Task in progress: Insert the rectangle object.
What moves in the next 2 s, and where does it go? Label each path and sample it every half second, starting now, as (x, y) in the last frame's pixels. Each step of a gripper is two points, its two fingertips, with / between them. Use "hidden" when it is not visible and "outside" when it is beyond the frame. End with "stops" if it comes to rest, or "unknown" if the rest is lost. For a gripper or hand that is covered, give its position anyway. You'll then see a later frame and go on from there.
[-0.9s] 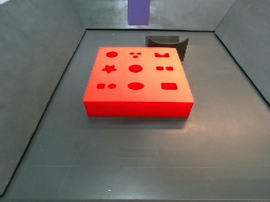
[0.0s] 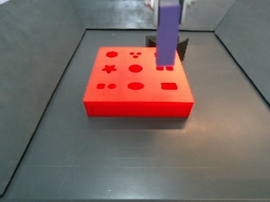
purple rectangular block: (167, 34) (178, 54) (179, 64) (175, 64) (173, 64)
robot gripper: (156, 25)/(182, 24) (167, 48)/(190, 46) (171, 59)/(192, 58) (166, 59)/(186, 59) (163, 60)/(183, 60)

